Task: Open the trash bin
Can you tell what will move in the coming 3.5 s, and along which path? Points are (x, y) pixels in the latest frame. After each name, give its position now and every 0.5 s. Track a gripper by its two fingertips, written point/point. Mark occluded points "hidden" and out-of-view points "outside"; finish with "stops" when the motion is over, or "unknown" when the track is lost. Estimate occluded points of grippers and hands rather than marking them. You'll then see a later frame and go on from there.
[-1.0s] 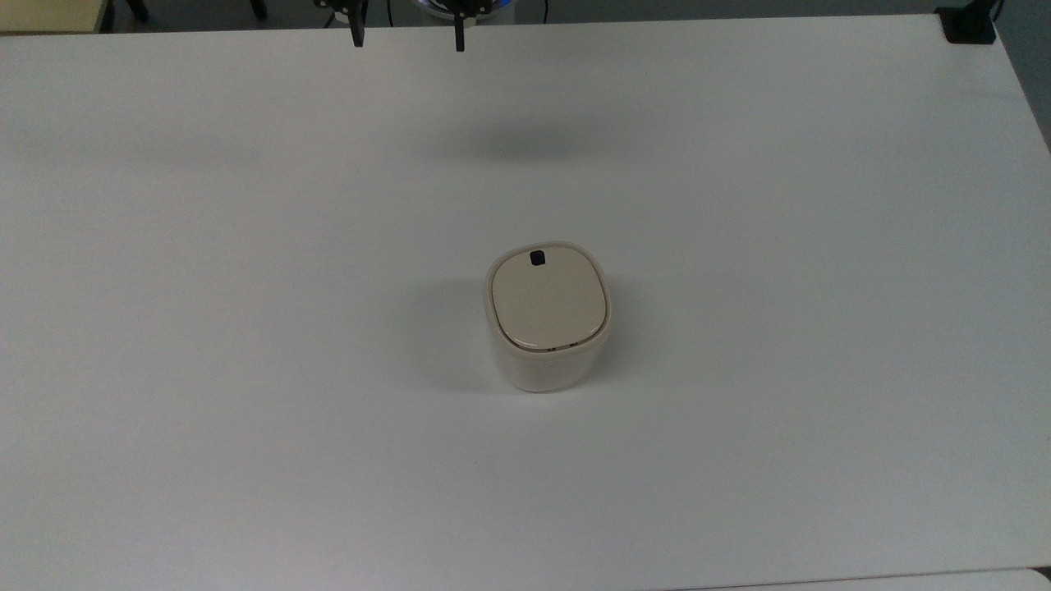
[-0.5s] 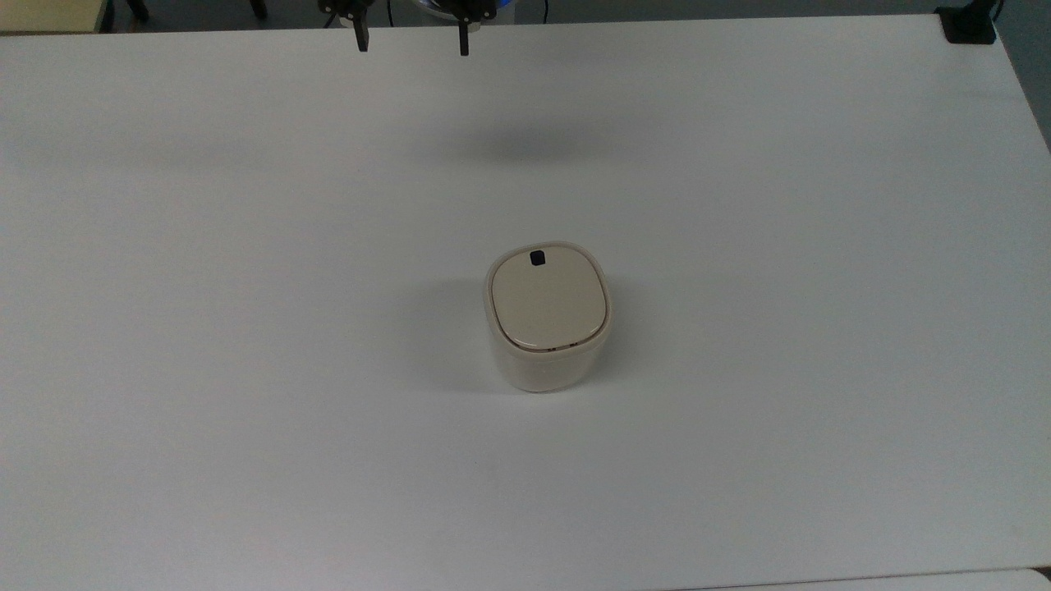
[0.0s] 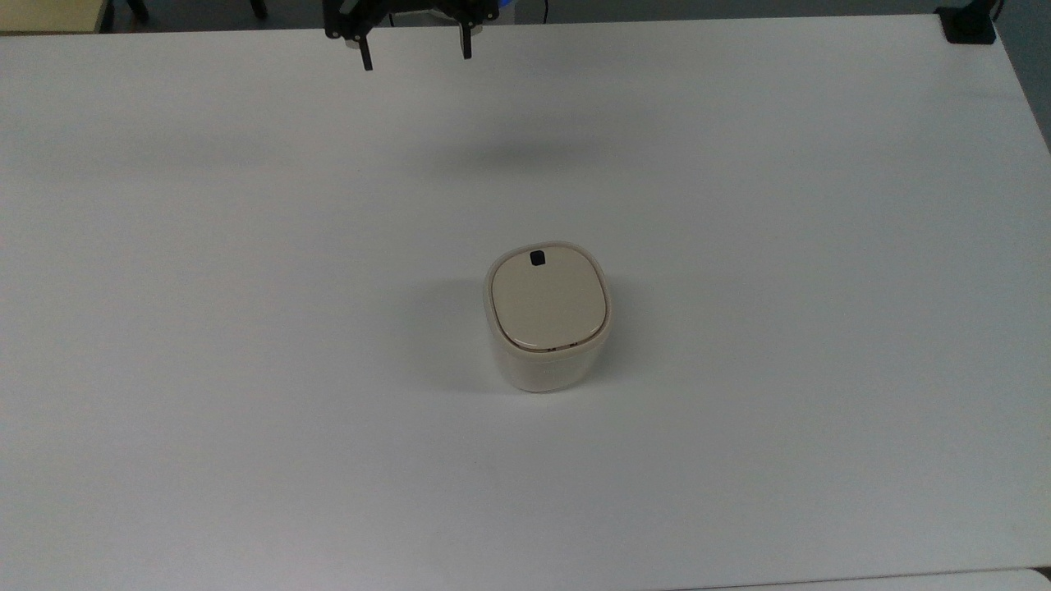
beige trash bin lid: (549, 297) (549, 297) (549, 297) (549, 298) (550, 302) (557, 303) (561, 312) (562, 317)
gripper: (372, 67)/(460, 56) (425, 132)/(461, 129) (488, 195)/(489, 195) (527, 246)/(528, 246) (537, 263)/(538, 263) (532, 247)/(532, 248) (487, 130)/(525, 139) (411, 36)/(499, 50)

